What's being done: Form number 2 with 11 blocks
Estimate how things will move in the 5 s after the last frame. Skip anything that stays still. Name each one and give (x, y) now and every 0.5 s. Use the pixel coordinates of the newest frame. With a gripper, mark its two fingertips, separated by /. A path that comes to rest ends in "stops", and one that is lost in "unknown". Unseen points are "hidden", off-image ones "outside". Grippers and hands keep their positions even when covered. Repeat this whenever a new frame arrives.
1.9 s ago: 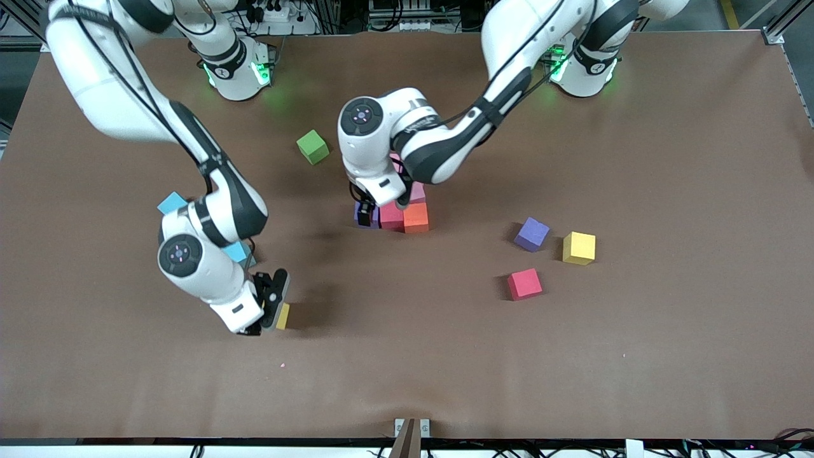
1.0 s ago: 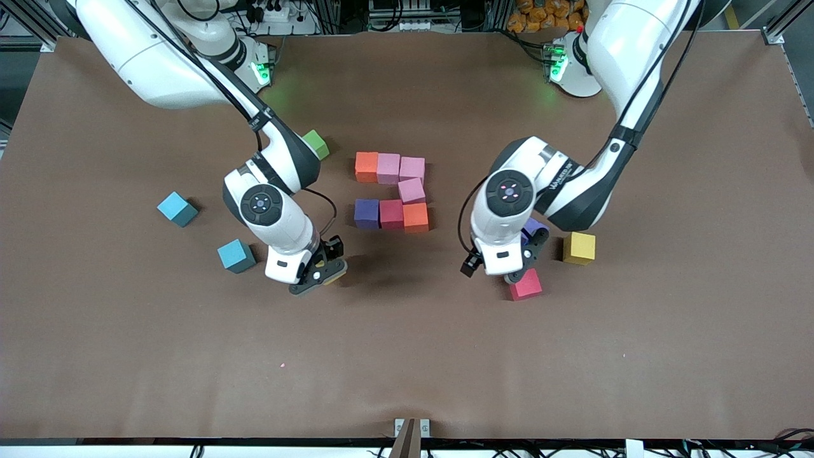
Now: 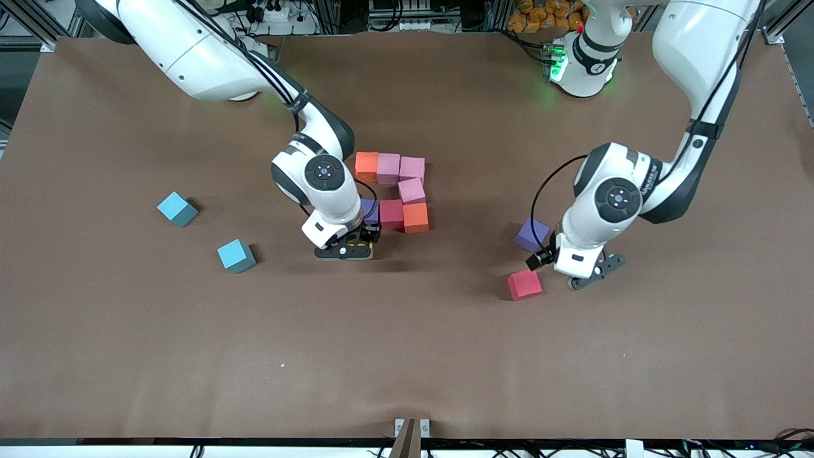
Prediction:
red block: (524, 284) (524, 284) (524, 284) (524, 284) (525, 285) (526, 287) (534, 290) (550, 291) (563, 291) (561, 290) (533, 282)
robot's left gripper: (535, 267)/(566, 250) (505, 285)/(535, 269) (512, 290)/(542, 276) (511, 288)/(542, 276) (518, 291)/(549, 279) (520, 291)/(546, 281) (527, 297)/(546, 286) (548, 299)/(564, 283) (562, 303)/(576, 285) (560, 302)/(575, 284) (529, 292)/(545, 275)
robot's right gripper: (347, 246)/(366, 245) (354, 243)/(373, 244) (352, 241)/(371, 242) (351, 238)/(370, 240) (353, 237)/(371, 239) (347, 235)/(378, 240) (328, 246)/(362, 248) (235, 254)/(276, 248) (157, 236)/(204, 236) (89, 222)/(140, 225) (43, 216)/(92, 223)

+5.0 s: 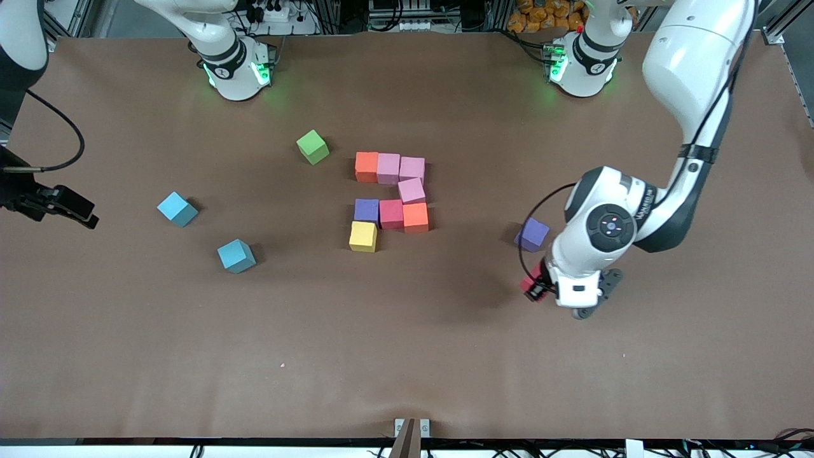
red block: (535, 284) (499, 268) (491, 260) (491, 258) (509, 268) (536, 284) stops
light blue block: (237, 256) (237, 256) (237, 256) (237, 256) (237, 256) (237, 256) (237, 256) (237, 256) (236, 256) (237, 258) (253, 261)
robot's left gripper: (533, 293)/(548, 276) (496, 277)/(511, 260) (483, 265)/(497, 248) (485, 266)/(498, 249) (506, 278)/(520, 261) (533, 295)/(547, 278) (540, 301)/(553, 283) stops
robot's right gripper: (45, 217)/(94, 224) (26, 202)/(77, 210) (13, 198)/(63, 207) (128, 261)/(171, 260) (207, 270)/(244, 260) (222, 263)/(255, 248) (214, 265)/(246, 249) (213, 271)/(245, 255) (215, 272)/(246, 255) (212, 270)/(243, 253) (224, 265)/(251, 249)

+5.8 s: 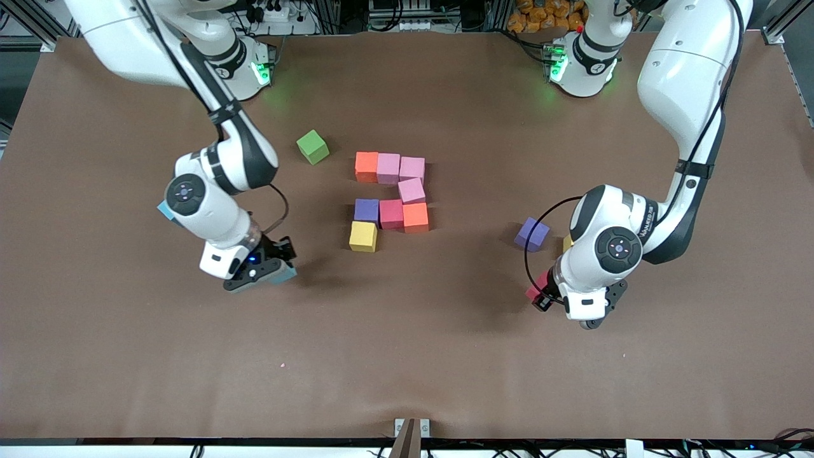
red block: (542, 289) (542, 289) (542, 289) (542, 289) (541, 289) (541, 289) (539, 289) (536, 289) (526, 290) (484, 292) (452, 291)
light blue block: (279, 267) (320, 275) (344, 282) (355, 280) (354, 276) (357, 271) stops
robot's left gripper: (539, 301)/(553, 284) (540, 301)/(553, 284) (539, 301)/(553, 284) (539, 301)/(553, 284) (539, 301)/(553, 284) (539, 301)/(552, 284) (538, 301)/(552, 284) (538, 301)/(551, 283) (523, 301)/(535, 282) (484, 304)/(489, 282) (454, 301)/(455, 279)
robot's right gripper: (268, 275)/(288, 266) (321, 276)/(342, 271) (338, 287)/(358, 286) (349, 280)/(369, 280) (345, 276)/(364, 277) (349, 272)/(368, 272) (350, 270)/(369, 270) (343, 268)/(377, 268) (331, 265)/(370, 263) (253, 253)/(297, 250) (130, 213)/(180, 212)

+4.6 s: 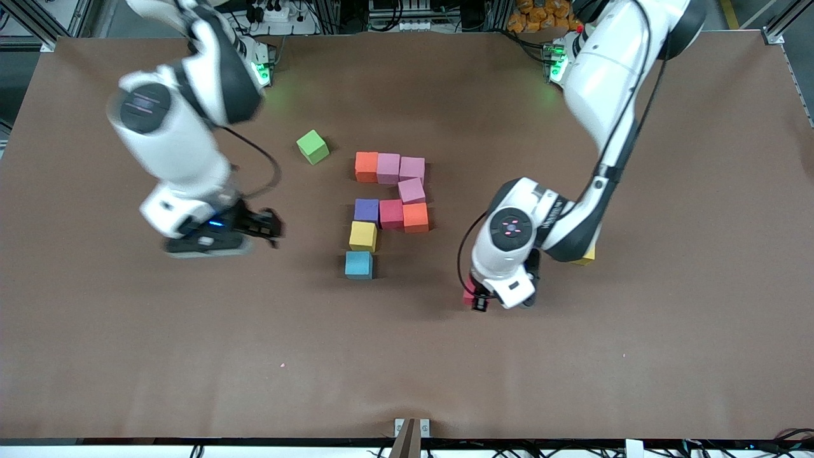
red block: (477, 293) (449, 289) (426, 280) (405, 272) (391, 267) (389, 268) stops
robot's left gripper: (478, 303)/(481, 282) (450, 301)/(451, 279) (423, 289)/(423, 268) (407, 283)/(407, 261) (389, 276)/(390, 255) (390, 278)/(390, 258) stops
robot's right gripper: (233, 249)/(277, 246) (115, 205)/(167, 204) (50, 188)/(103, 187) (35, 187)/(87, 188) (23, 184)/(77, 186) (6, 167)/(59, 171) outside/(48, 169) outside/(48, 169) outside/(51, 167) outside/(45, 167) outside/(34, 166)

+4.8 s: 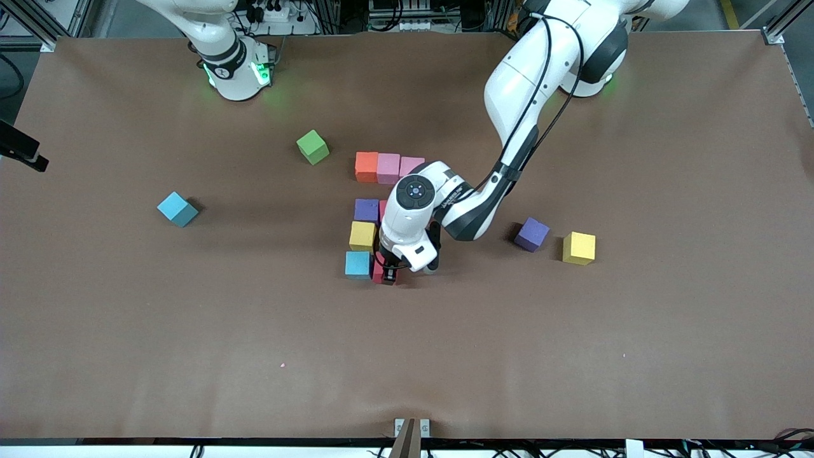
robot's left gripper: (385, 280)/(387, 260) (384, 282)/(386, 260) (382, 285)/(386, 254) (380, 285)/(384, 254) (400, 287)/(404, 253) (473, 298)/(479, 263) (540, 275)/(548, 240) (591, 267)/(596, 233) (587, 258)/(592, 226) stops
robot's right gripper: outside/(44, 167) outside/(25, 165) outside/(33, 167) outside/(35, 168) outside/(42, 169) outside/(40, 167) outside/(29, 166) outside/(29, 166) outside/(28, 166) outside/(24, 166) outside/(14, 164)

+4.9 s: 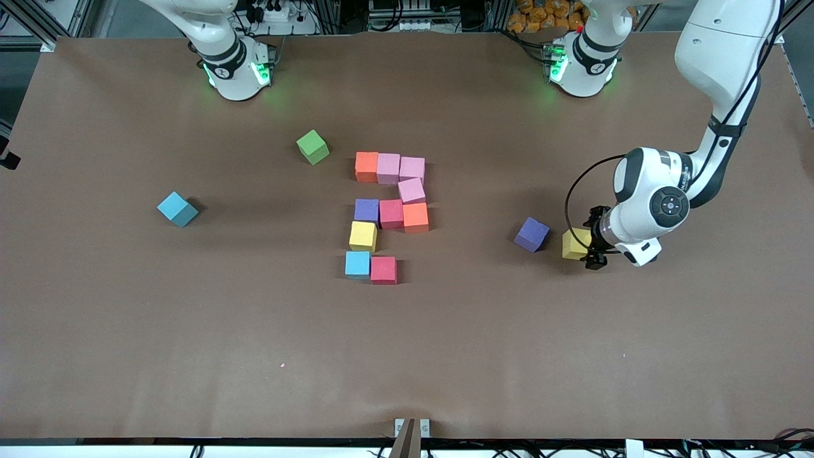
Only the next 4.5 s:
yellow block: (577, 244) (577, 246) (560, 257) (524, 266) (480, 272) (449, 279) (433, 277) (422, 272) (417, 272) (413, 272)
robot's left gripper: (585, 260)/(587, 228) (584, 258)/(585, 237) (573, 270)/(575, 250) (527, 276)/(530, 256) (485, 285)/(487, 264) (453, 287)/(455, 267) (436, 287)/(437, 267) (425, 281)/(426, 261) (421, 282)/(422, 263) (416, 282)/(418, 263)

